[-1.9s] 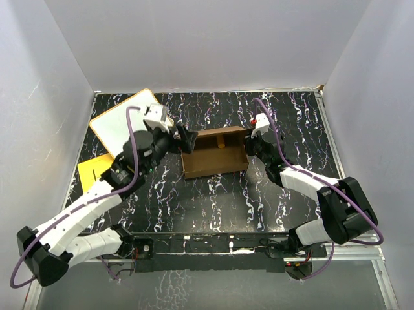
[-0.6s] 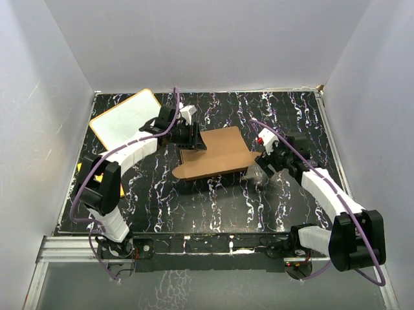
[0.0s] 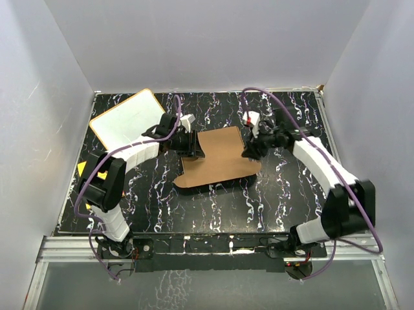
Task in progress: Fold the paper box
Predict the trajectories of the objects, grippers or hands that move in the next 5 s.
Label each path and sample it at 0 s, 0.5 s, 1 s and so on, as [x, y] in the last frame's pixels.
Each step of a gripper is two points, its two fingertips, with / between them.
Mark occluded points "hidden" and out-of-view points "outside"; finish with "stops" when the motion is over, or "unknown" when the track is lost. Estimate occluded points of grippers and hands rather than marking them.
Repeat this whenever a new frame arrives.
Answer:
brown cardboard box: [217, 157] [217, 157] [217, 157] [219, 158] [221, 159] [221, 159] [222, 158] [219, 152] [212, 140] [206, 136] [207, 135]
robot's left gripper: [199, 156]/[205, 156] [199, 156]/[205, 156] [187, 149]/[200, 149] [178, 161]/[193, 158] [182, 168]/[194, 159] [185, 168]/[195, 158] [192, 164]/[198, 155] [191, 161]/[196, 152] [186, 148]/[191, 136] [187, 145]/[190, 132] [187, 145]/[190, 132]
robot's right gripper: [242, 155]/[245, 148] [237, 163]/[238, 161] [242, 145]/[250, 139] [241, 150]/[245, 150] [247, 148]/[248, 149] [250, 148]/[250, 149] [250, 148]/[251, 149] [254, 143]/[258, 144] [252, 149]/[254, 128] [226, 157]/[225, 133] [219, 156]/[219, 134]

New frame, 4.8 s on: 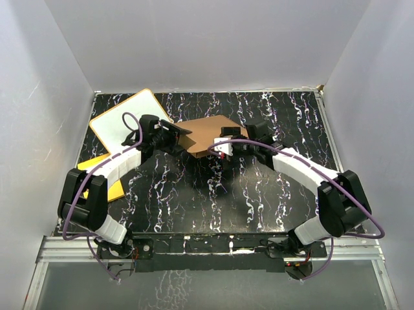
brown cardboard box: [207, 136] [206, 134] [205, 132] [202, 122] [217, 117] [225, 126] [217, 149] [214, 161] stops
robot's left gripper: [187, 146]/[190, 132] [187, 145]/[190, 131] [187, 143]/[190, 129] [182, 135]/[184, 113] [168, 126]/[174, 108] [167, 132]/[177, 120] [170, 147]/[181, 136] [171, 157]/[183, 146] [171, 163]/[183, 153] [183, 163]/[196, 156] [184, 163]/[198, 158]
robot's right gripper: [221, 159]/[220, 136] [216, 151]/[217, 133] [216, 148]/[218, 133] [216, 139]/[221, 124] [223, 128]/[230, 116] [236, 120]/[239, 122] [226, 138]/[227, 145] [224, 148]/[231, 157] [248, 150]/[259, 153] [239, 163]/[240, 162] [245, 155]/[251, 153]

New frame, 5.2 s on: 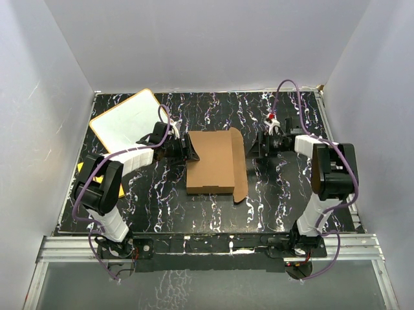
robot's left gripper: [185, 163]/[198, 158] [187, 163]/[199, 159] [189, 163]/[200, 158] [189, 161]/[202, 157] [183, 147]/[198, 144] [176, 155]/[193, 155] [182, 164]/[198, 161] [186, 168]/[202, 165] [187, 167]/[202, 164] stops
robot's right gripper: [245, 156]/[255, 156] [234, 161]/[242, 164] [226, 164]/[233, 163] [225, 164]/[235, 162] [239, 159]/[247, 145] [249, 198]/[242, 181] [244, 196]/[239, 185] [241, 191]/[240, 187] [240, 192]/[238, 188] [239, 190]/[238, 188] [241, 188]/[240, 186]

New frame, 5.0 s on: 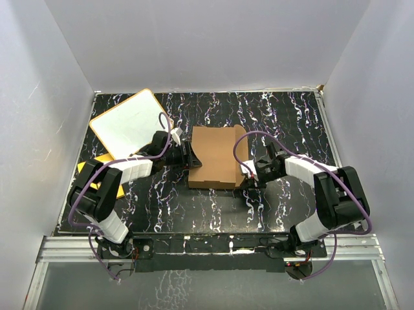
robot's right gripper: [241, 188]/[240, 186] [241, 187]/[241, 186] [241, 183]/[241, 183] [241, 182]/[242, 182] [243, 179]/[244, 178] [241, 180]/[241, 179] [241, 182]/[241, 180] [238, 185]/[238, 183] [238, 186]/[238, 185] [235, 186]/[235, 185] [231, 185]/[231, 182]

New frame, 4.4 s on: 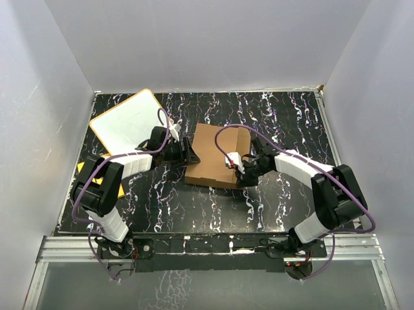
brown cardboard box: [217, 156] [217, 156] [217, 155] [217, 155] [218, 154] [217, 151] [215, 146] [222, 137] [230, 136] [230, 136] [229, 139]
robot's left gripper: [190, 163]/[199, 160] [189, 162]/[199, 159] [183, 157]/[197, 154] [182, 169]/[188, 167] [194, 187]/[200, 185] [191, 180]/[197, 177] [186, 170]/[192, 167] [185, 146]/[192, 143] [190, 132]/[199, 129] [180, 131]/[189, 129] [198, 149]/[203, 147]
robot's right gripper: [236, 187]/[236, 185] [230, 185]/[231, 183] [242, 172]/[243, 163] [254, 126]/[260, 123] [242, 120]/[247, 117] [242, 124]/[246, 123] [250, 134]/[250, 134] [251, 145]/[254, 145] [257, 151]/[267, 146] [262, 120]/[274, 116] [258, 117]/[264, 116]

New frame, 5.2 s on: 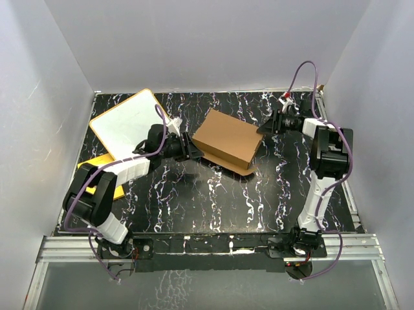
brown cardboard box: [228, 141] [223, 143] [219, 146] [215, 148] stops
robot's left gripper: [198, 156]/[204, 154] [199, 172]/[207, 187] [212, 180]/[216, 196] [216, 183]/[219, 192] [217, 183]/[219, 189] [218, 183]/[220, 188] [220, 184]/[221, 185] [219, 184]/[220, 185] [217, 183]/[218, 184] [215, 182]/[216, 183] [213, 181]/[217, 187]
robot's right gripper: [257, 130]/[262, 130] [249, 155]/[257, 153] [248, 144]/[256, 135] [245, 148]/[253, 143] [243, 150]/[251, 145] [241, 152]/[250, 148] [242, 153]/[251, 149] [243, 153]/[249, 151] stops

